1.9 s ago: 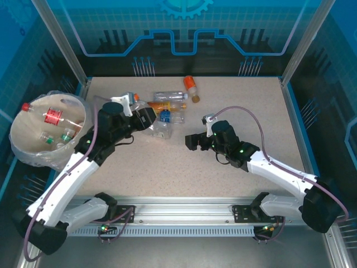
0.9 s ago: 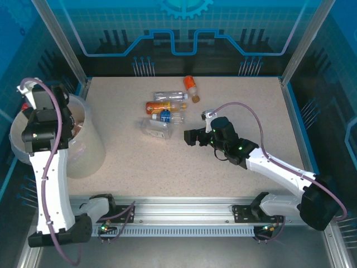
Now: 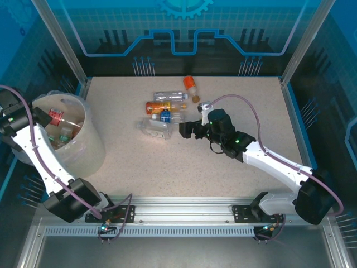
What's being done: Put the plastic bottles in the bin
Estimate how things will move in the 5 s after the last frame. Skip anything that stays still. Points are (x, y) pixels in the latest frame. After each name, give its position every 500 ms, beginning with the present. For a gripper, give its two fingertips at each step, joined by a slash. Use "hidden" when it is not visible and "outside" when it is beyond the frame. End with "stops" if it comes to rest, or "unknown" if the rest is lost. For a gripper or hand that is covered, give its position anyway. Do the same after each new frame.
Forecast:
large clear bottle with white label: (155, 128) (155, 128) (155, 128) (155, 128) (155, 128) (155, 129) (154, 130) (150, 125) (134, 109) (108, 90) (67, 88)
robot's left gripper: (19, 141)/(38, 122) (54, 114)/(75, 98) (122, 112)/(141, 102) (147, 139)/(160, 124) (152, 131)/(162, 115) (152, 135)/(159, 125) (153, 132)/(160, 125) (149, 131)/(157, 126) (138, 114)/(147, 110) (106, 94)/(117, 90) (56, 102)/(70, 96)
robot's right gripper: (182, 124)/(200, 120) (181, 125)/(199, 121) (191, 129)/(209, 126) (202, 132)/(221, 130) (208, 133)/(227, 132) (208, 134)/(227, 133) (201, 140)/(220, 134) (194, 143)/(211, 134) (188, 139)/(205, 129) (186, 139)/(203, 128) (181, 136)/(198, 125)

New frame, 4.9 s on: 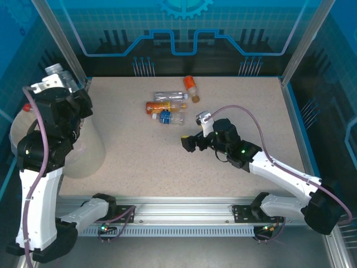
large clear bottle with white label: (67, 88) hidden (49, 128) (54, 130) (51, 127) stops
blue-label bottle: (169, 117) (169, 117) (169, 117) (169, 117) (169, 117) (169, 117) (169, 117) (169, 117) (169, 119) (167, 122) (166, 125)
red-label cola bottle: (54, 117) (54, 117) (56, 116) (62, 113) (66, 113) stops
robot's left gripper: (66, 98)/(80, 93) (28, 120)/(41, 111) (34, 131)/(42, 119) (49, 130)/(52, 116) (37, 124)/(44, 101) (67, 111)/(75, 92) (117, 102)/(130, 90) (143, 115)/(157, 102) (156, 123)/(168, 109) (163, 126)/(172, 114) (161, 130)/(170, 122)
robot's right gripper: (183, 137)/(199, 126) (177, 133)/(193, 122) (176, 134)/(192, 122) (176, 134)/(192, 122) (176, 134)/(192, 122) (179, 130)/(197, 121) (186, 129)/(203, 119) (183, 128)/(196, 114) (191, 129)/(207, 117) (198, 133)/(215, 121) (198, 133)/(215, 122)

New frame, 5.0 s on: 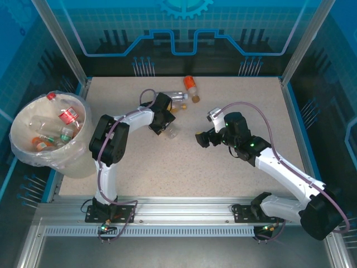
blue-label bottle: (166, 125) (162, 131) (156, 125) (138, 111) (103, 107) (56, 113) (41, 122) (56, 135) (60, 138) (62, 139) (64, 139)
robot's left gripper: (161, 130)/(170, 121) (159, 133)/(168, 127) (154, 129)/(163, 124) (138, 110)/(149, 107) (83, 100)/(97, 95) (40, 111)/(55, 103) (29, 137)/(41, 125) (29, 141)/(47, 120) (50, 125)/(65, 104) (96, 99)/(107, 88) (113, 98)/(122, 90)
robot's right gripper: (198, 133)/(215, 122) (198, 133)/(215, 122) (193, 133)/(209, 121) (189, 133)/(204, 119) (185, 131)/(200, 118) (181, 128)/(196, 115) (178, 126)/(193, 112) (178, 126)/(193, 113) (181, 123)/(198, 112) (201, 105)/(220, 104) (193, 99)/(207, 96)

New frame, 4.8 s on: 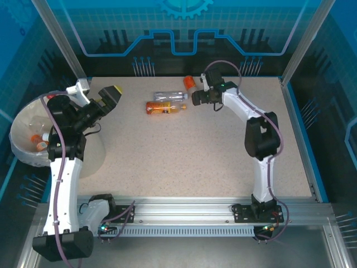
orange-label bottle with gold cap: (191, 88) (191, 88) (191, 88) (191, 88) (193, 90) (199, 103) (191, 115) (182, 120) (169, 121) (148, 115) (126, 108)
robot's left gripper: (111, 98)/(120, 89) (114, 101)/(123, 93) (116, 104)/(125, 96) (116, 105)/(126, 96) (116, 106)/(126, 97) (140, 112)/(151, 104) (167, 126)/(177, 118) (179, 118)/(185, 111) (179, 117)/(183, 113) (161, 109)/(167, 105) (128, 99)/(139, 96)
robot's right gripper: (196, 100)/(212, 97) (193, 105)/(204, 102) (191, 100)/(201, 98) (191, 100)/(200, 98) (194, 101)/(200, 100) (205, 117)/(210, 116) (198, 133)/(203, 132) (187, 137)/(191, 135) (183, 139)/(191, 135) (190, 128)/(205, 120) (199, 111)/(218, 105)

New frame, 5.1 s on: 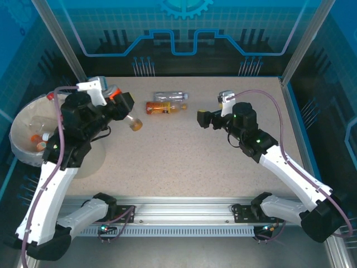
orange-label bottle with gold cap: (122, 107) hidden hidden hidden hidden hidden (53, 145) stops
orange bottle with yellow cap: (165, 107) (165, 107) (165, 107) (165, 107) (165, 107) (165, 107) (165, 107) (165, 107) (164, 108) (162, 110) (160, 113)
robot's left gripper: (119, 96)/(130, 94) (70, 90)/(87, 86) (26, 106)/(44, 98) (19, 129)/(35, 120) (16, 129)/(39, 111) (56, 108)/(80, 95) (125, 91)/(144, 88) (153, 96)/(169, 94) (162, 94)/(177, 98) (163, 104)/(177, 110) (157, 110)/(171, 119)
robot's right gripper: (200, 111)/(220, 105) (205, 112)/(225, 107) (205, 112)/(225, 107) (204, 111)/(224, 106) (205, 110)/(225, 106) (211, 109)/(231, 109) (212, 110)/(232, 109) (211, 115)/(231, 113) (214, 117)/(234, 115) (217, 116)/(237, 115) (219, 117)/(239, 116)

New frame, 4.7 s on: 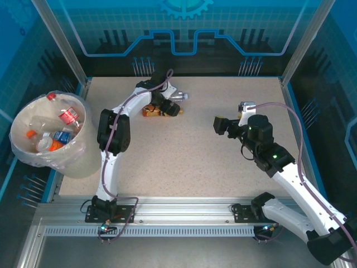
orange bottle with yellow cap: (161, 111) (158, 115) (156, 120) (147, 118) (131, 105) (114, 92) (71, 91) (42, 105) (50, 119) (56, 123) (56, 123)
robot's left gripper: (162, 105)/(175, 113) (155, 112)/(168, 122) (154, 120)/(162, 127) (154, 115)/(163, 119) (147, 101)/(156, 102) (121, 83)/(131, 83) (64, 82)/(73, 74) (30, 107)/(32, 95) (35, 122)/(39, 99) (37, 111)/(48, 89) (93, 88)/(111, 78)
robot's right gripper: (218, 117)/(238, 116) (219, 117)/(240, 116) (221, 116)/(242, 116) (215, 119)/(234, 116) (205, 121)/(223, 115) (203, 119)/(222, 113) (201, 120)/(220, 114) (200, 116)/(219, 110) (198, 114)/(217, 108) (198, 114)/(217, 108) (199, 116)/(218, 111)

